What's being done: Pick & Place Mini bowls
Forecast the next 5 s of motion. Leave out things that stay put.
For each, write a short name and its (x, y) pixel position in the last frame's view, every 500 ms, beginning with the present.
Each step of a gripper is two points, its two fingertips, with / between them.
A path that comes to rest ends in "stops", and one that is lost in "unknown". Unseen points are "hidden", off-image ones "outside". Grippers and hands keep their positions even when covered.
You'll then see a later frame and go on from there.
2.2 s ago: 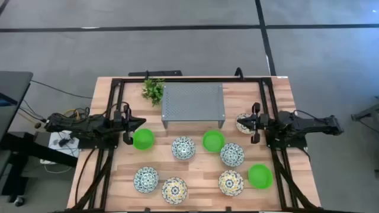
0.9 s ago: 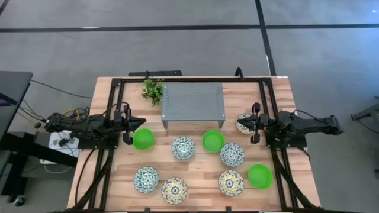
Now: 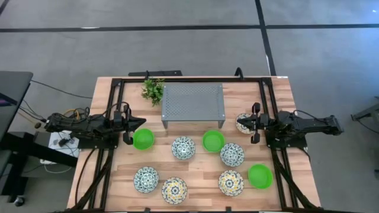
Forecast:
yellow patterned bowl: (246, 124) (246, 124) (246, 124) (246, 124) (246, 124) (246, 124) hidden hidden hidden (242, 122) (225, 112)
robot's left gripper: (146, 120)/(146, 121) (146, 120)/(146, 121) (143, 118)/(143, 119) (147, 122)/(147, 123) (155, 114)/(156, 120) (156, 117)/(157, 122) stops
robot's right gripper: (237, 120)/(237, 120) (237, 120)/(237, 120) (237, 120)/(237, 120) (242, 114)/(242, 114) (247, 112)/(247, 107) (228, 127)/(228, 120) (237, 132)/(240, 126) (238, 133)/(242, 127) (241, 133)/(244, 129) (246, 133)/(246, 132) (235, 124)/(235, 124)

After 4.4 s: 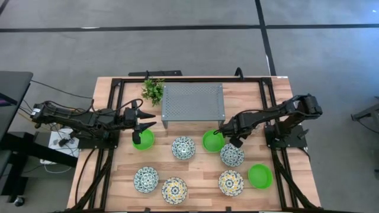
yellow patterned bowl: (246, 124) (228, 114) (211, 105) (196, 101) hidden hidden hidden hidden hidden (211, 98) (211, 98)
robot's right gripper: (244, 133)/(245, 132) (240, 126)/(241, 126) (208, 117)/(208, 116) (193, 113)/(193, 112) (197, 110)/(197, 110) (201, 108)/(201, 108) (208, 109)/(208, 109) (214, 107)/(214, 107) (214, 110)/(214, 108) (213, 115)/(212, 110) (212, 117)/(211, 109)

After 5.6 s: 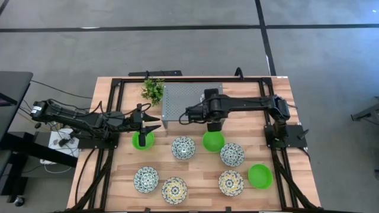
robot's left gripper: (161, 120)/(161, 125) (161, 120)/(161, 125) (160, 120)/(161, 125) (161, 128)/(161, 133) (161, 132)/(160, 137) (148, 138)/(149, 142) (146, 142)/(148, 147) (147, 143)/(149, 147) (148, 144)/(150, 149) (148, 147)/(149, 149) (151, 147)/(151, 147)
robot's right gripper: (212, 111)/(212, 104) (210, 120)/(209, 112) (211, 152)/(211, 144) (220, 150)/(220, 146) (211, 146)/(211, 143) (206, 142)/(206, 139) (209, 142)/(209, 139) (216, 137)/(216, 134) stops

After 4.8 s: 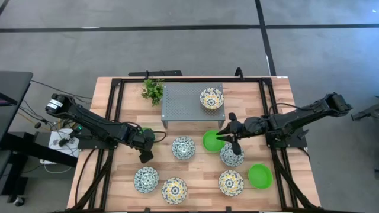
green plastic bowl: (144, 138) (151, 132) (171, 123) (182, 107) (184, 99) stops
robot's left gripper: (149, 147)/(149, 147) (151, 140)/(151, 140) (168, 134)/(168, 134) (182, 118)/(182, 118) (184, 110)/(184, 111) (184, 109)/(184, 110) (186, 109)/(186, 112) (170, 97)/(172, 101) (166, 98)/(166, 98) (170, 101)/(170, 101) (175, 101)/(175, 101)
robot's right gripper: (216, 138)/(216, 135) (216, 138)/(216, 135) (216, 137)/(216, 134) (216, 137)/(216, 133) (216, 137)/(216, 134) (216, 137)/(216, 134) (216, 137)/(216, 134) (217, 138)/(216, 134) (216, 136)/(216, 132) (215, 132)/(216, 129) (215, 123)/(216, 120)

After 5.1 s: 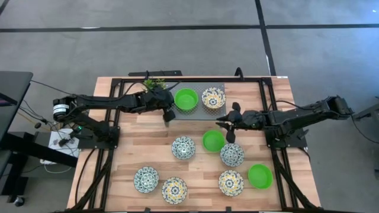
green plastic bowl: (186, 99) (188, 99) (190, 99) (191, 99) stops
robot's right gripper: (215, 123)/(216, 120) (215, 123)/(216, 120) (215, 123)/(216, 120) (215, 123)/(216, 120) (218, 126)/(219, 123) (222, 122)/(223, 119) (221, 120)/(222, 117) (221, 119)/(222, 115) (221, 119)/(222, 115) (221, 119)/(222, 115) (220, 127)/(220, 122)

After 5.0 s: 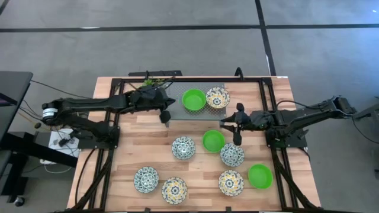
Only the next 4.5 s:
blue patterned bowl: (184, 148) (184, 148) (184, 148) (184, 148) (184, 148) (184, 148) (183, 147) (181, 143) (176, 134) (168, 110)
robot's left gripper: (175, 101)/(175, 102) (167, 121)/(167, 124) (167, 124)/(167, 129) (167, 127)/(167, 132) (167, 140)/(166, 145) (173, 154)/(171, 158) (175, 152)/(171, 157) (175, 151)/(175, 151) (170, 143)/(170, 143) (166, 119)/(166, 119)
robot's right gripper: (220, 127)/(220, 122) (211, 138)/(211, 133) (205, 149)/(205, 144) (194, 158)/(193, 153) (192, 160)/(191, 155) (191, 158)/(190, 153) (198, 157)/(197, 152) (200, 156)/(200, 152) (200, 156)/(200, 152) (197, 152)/(196, 147)

